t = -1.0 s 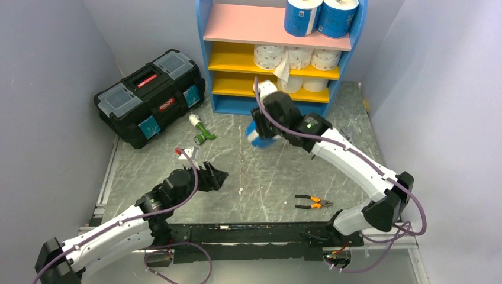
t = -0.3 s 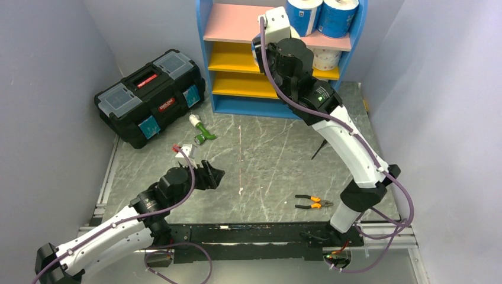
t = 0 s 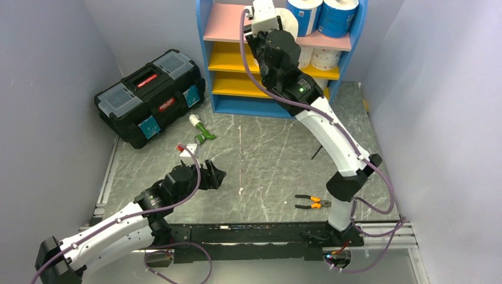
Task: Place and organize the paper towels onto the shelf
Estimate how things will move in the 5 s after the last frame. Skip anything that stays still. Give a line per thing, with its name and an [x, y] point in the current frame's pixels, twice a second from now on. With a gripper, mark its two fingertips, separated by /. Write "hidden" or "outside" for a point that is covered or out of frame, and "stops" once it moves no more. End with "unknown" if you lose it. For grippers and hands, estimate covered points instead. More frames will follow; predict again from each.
robot's left gripper: [210, 170]/[225, 172] [211, 170]/[226, 172] [213, 170]/[228, 172] [214, 170]/[229, 172] [214, 170]/[229, 172] [215, 166]/[230, 168] [217, 104]/[236, 105] [222, 67]/[243, 73] [240, 46]/[262, 58] [246, 37]/[269, 52] [253, 29]/[276, 45]
robot's right gripper: [260, 33]/[273, 29] [264, 23]/[276, 20] [260, 23]/[272, 20] [255, 23]/[274, 18] [255, 20]/[278, 15] [266, 12]/[289, 11] [266, 12]/[282, 13] [266, 15]/[280, 16] [262, 16]/[276, 17] [262, 25]/[276, 25] [266, 23]/[280, 23]

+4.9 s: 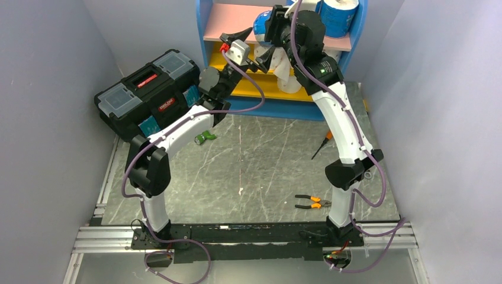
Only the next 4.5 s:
blue wrapped paper towel roll: [271, 27] [269, 26] [269, 25] [268, 23] [266, 20] [266, 19] [264, 16] [265, 14] stops
robot's left gripper: [252, 28]/[275, 44] [254, 29]/[277, 46] [258, 27]/[281, 44] [255, 23]/[279, 38] [251, 23]/[275, 36] [243, 19]/[266, 30] [246, 18]/[266, 27] [250, 17]/[269, 26] [250, 17]/[272, 27] [219, 31]/[246, 41]
robot's right gripper: [266, 23]/[280, 23] [264, 22]/[278, 22] [258, 19]/[279, 20] [255, 17]/[280, 18] [258, 16]/[285, 17] [285, 33]/[310, 36] [301, 45]/[325, 50] [301, 43]/[325, 48] [300, 44]/[324, 50] [309, 60]/[333, 66]

